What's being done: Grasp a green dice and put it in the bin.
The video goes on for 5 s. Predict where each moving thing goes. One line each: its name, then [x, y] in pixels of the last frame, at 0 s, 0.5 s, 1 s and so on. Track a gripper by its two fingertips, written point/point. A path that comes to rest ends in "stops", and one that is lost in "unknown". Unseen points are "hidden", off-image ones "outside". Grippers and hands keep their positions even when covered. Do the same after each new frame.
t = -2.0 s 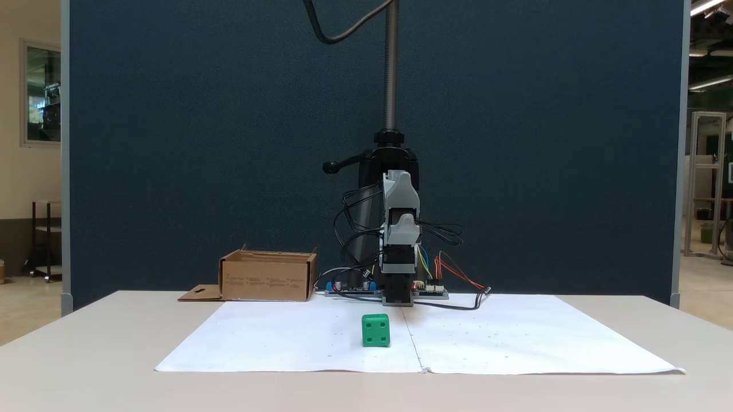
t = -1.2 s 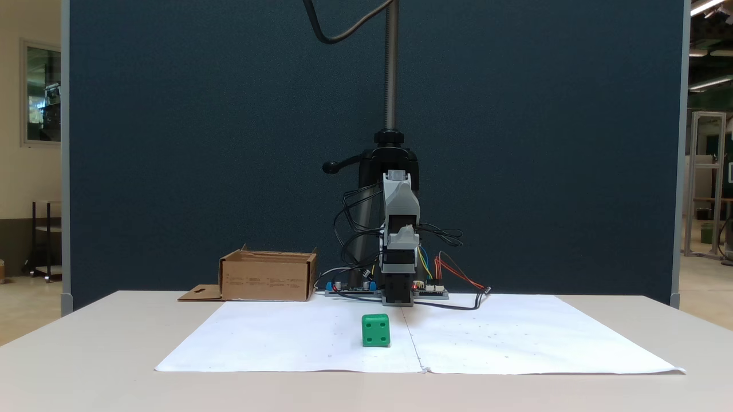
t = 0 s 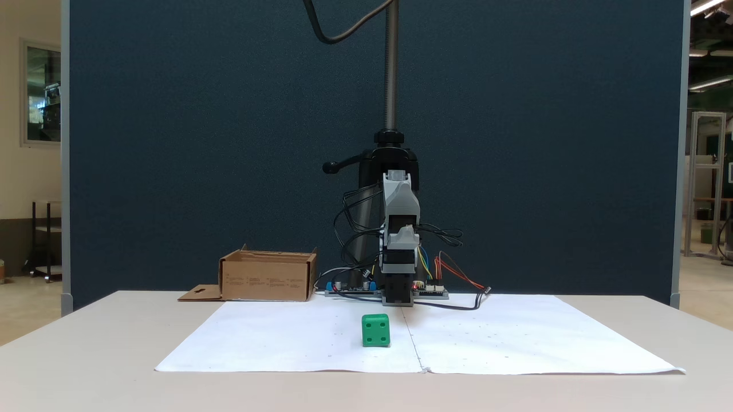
gripper: [405, 190]/[408, 226] [406, 231]/[408, 267] [389, 236]/[394, 263] [405, 231]/[406, 244] [409, 236]/[408, 243] [409, 246]/[409, 250] [392, 259]/[396, 259] [386, 287]/[389, 281] [382, 297]/[386, 289] [381, 310]/[385, 300] [379, 319]/[383, 307]

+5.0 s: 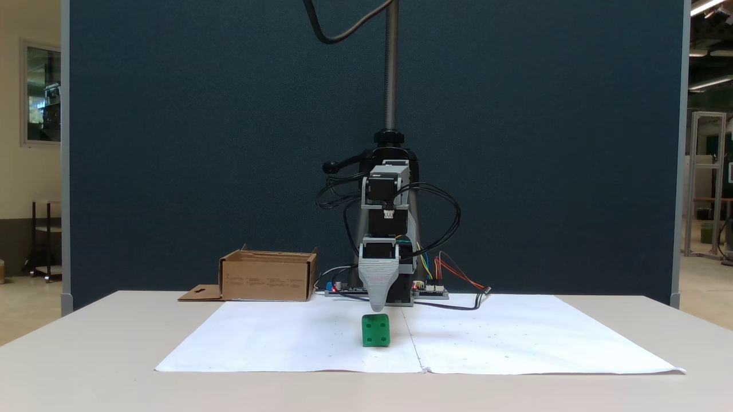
gripper: [379, 319]/[383, 307] [375, 325]/[380, 313] [370, 337]/[376, 322] [370, 348]/[376, 332] [370, 351]/[375, 335] [370, 351]/[375, 336] [370, 356]/[375, 341] [375, 359]/[379, 345] [373, 359]/[377, 346] stops

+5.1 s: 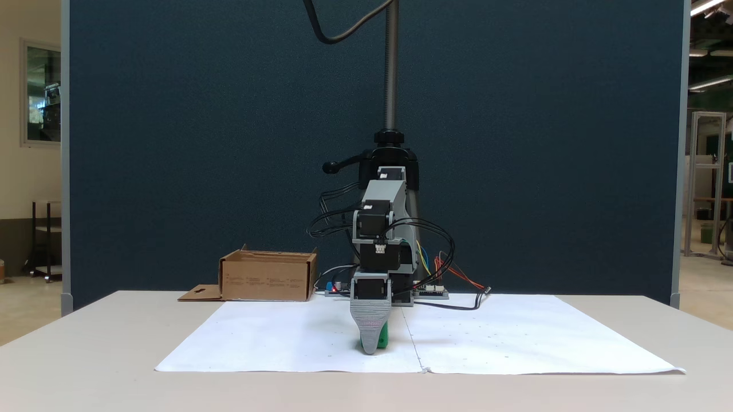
green dice: [374, 333] [370, 329] [362, 316] [311, 222] [262, 201] [257, 219] [262, 236] [267, 241] hidden hidden hidden
gripper: [371, 362]/[375, 351] [370, 362]/[373, 354] [359, 339]/[363, 335] [319, 223]/[328, 231] [237, 208]/[253, 217] [235, 239]/[250, 244] [248, 252]/[263, 254] [252, 260]/[269, 261] [233, 233]/[263, 241] [256, 173]/[286, 197] [380, 185]/[389, 213]

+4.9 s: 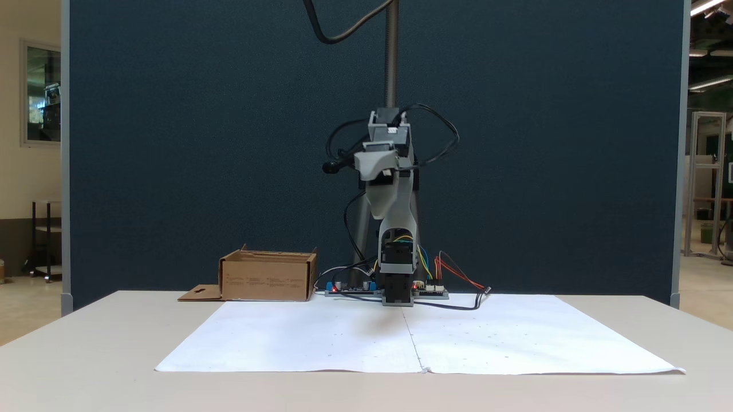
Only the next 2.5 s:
gripper: [363, 182]/[375, 209] [399, 189]/[404, 223] [402, 222]/[406, 255] [401, 252]/[405, 285] [401, 238]/[406, 274] [401, 189]/[406, 225]

